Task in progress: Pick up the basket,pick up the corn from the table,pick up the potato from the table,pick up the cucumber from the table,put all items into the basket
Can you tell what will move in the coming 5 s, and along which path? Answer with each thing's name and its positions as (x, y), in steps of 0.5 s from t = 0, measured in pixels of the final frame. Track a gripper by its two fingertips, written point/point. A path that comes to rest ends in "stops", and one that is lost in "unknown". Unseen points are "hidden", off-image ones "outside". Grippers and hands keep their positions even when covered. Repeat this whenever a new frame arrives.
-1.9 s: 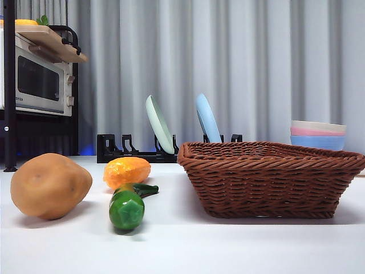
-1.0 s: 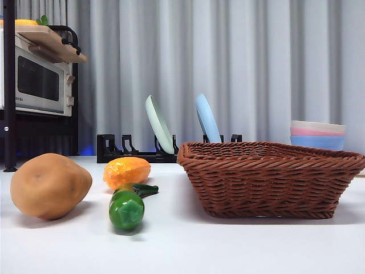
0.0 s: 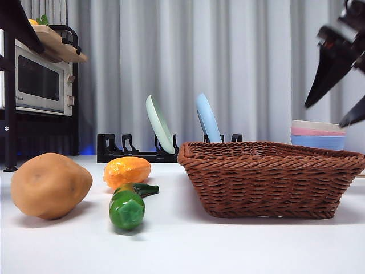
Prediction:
brown wicker basket: (270, 179) (271, 179) (281, 149) (286, 73) (290, 54) (282, 83) (245, 85) stops
yellow-orange corn cob: (127, 173) (127, 173) (127, 173) (127, 173) (129, 173) (124, 30) (199, 45) (218, 72) (221, 79) stops
left gripper: (42, 51)/(13, 70) (41, 54)/(11, 72) (72, 58)/(46, 78) (136, 112)/(98, 125) (144, 164)/(110, 162) (142, 27)/(106, 27) (221, 42)/(177, 42) (243, 37)/(188, 54) outside (84, 122)/(17, 127) (88, 179)/(29, 170)
right gripper: (306, 107)/(340, 126) (287, 158)/(323, 163) (298, 129)/(306, 130) (313, 53)/(321, 55) (322, 31)/(330, 34) (309, 63)/(316, 65) (270, 69)/(278, 71) (266, 70)/(274, 72) stops

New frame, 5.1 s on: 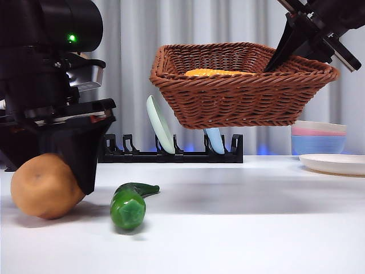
brown wicker basket: (243, 86) (243, 86) (230, 85) (228, 88) (233, 87) (253, 85) (258, 86) (258, 86) (251, 85) (246, 85) (240, 110)
yellow-orange corn cob: (222, 81) (222, 80) (208, 78) (204, 79) (211, 80) (233, 84) (238, 84) (238, 84) (231, 83) (226, 81) (220, 104)
brown potato: (49, 186) (44, 3) (167, 9) (175, 50) (186, 65) (209, 68) (214, 69) (214, 69) (207, 68) (202, 66) (197, 90)
green cucumber: (130, 205) (130, 205) (130, 205) (130, 205) (130, 205) (130, 205) (130, 205) hidden (213, 0) (238, 45) (249, 96)
left gripper: (88, 193)/(31, 180) (80, 7)/(23, 0) (189, 4)/(150, 14) (204, 22)/(156, 40) outside (117, 102)/(47, 112) (153, 203)/(95, 206) outside outside (250, 13)/(215, 42) outside
right gripper: (265, 72)/(273, 74) (264, 72)/(272, 74) (254, 69)/(262, 71) (252, 70)/(260, 71) (257, 70)/(265, 72) (276, 72)/(283, 74) (281, 74)/(288, 75) (281, 74)/(288, 75) (275, 73)/(282, 75) (270, 72)/(277, 74) (266, 94)/(274, 96)

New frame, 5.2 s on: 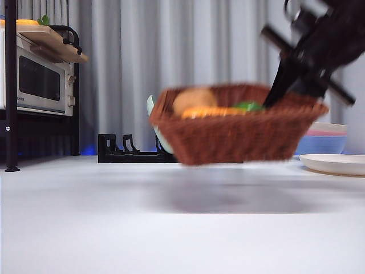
brown wicker basket: (237, 124) (221, 179) stops
yellow-orange corn cob: (216, 118) (200, 170) stops
brown potato: (195, 105) (186, 158) stops
right gripper: (264, 107)/(272, 109) (242, 151)/(275, 158) (259, 17)/(278, 32) outside (345, 37)/(347, 41) (346, 50)/(350, 55) (347, 51)/(350, 55) (347, 51)/(350, 55) (347, 51)/(350, 55) (347, 51)/(350, 55) (351, 50)/(355, 55)

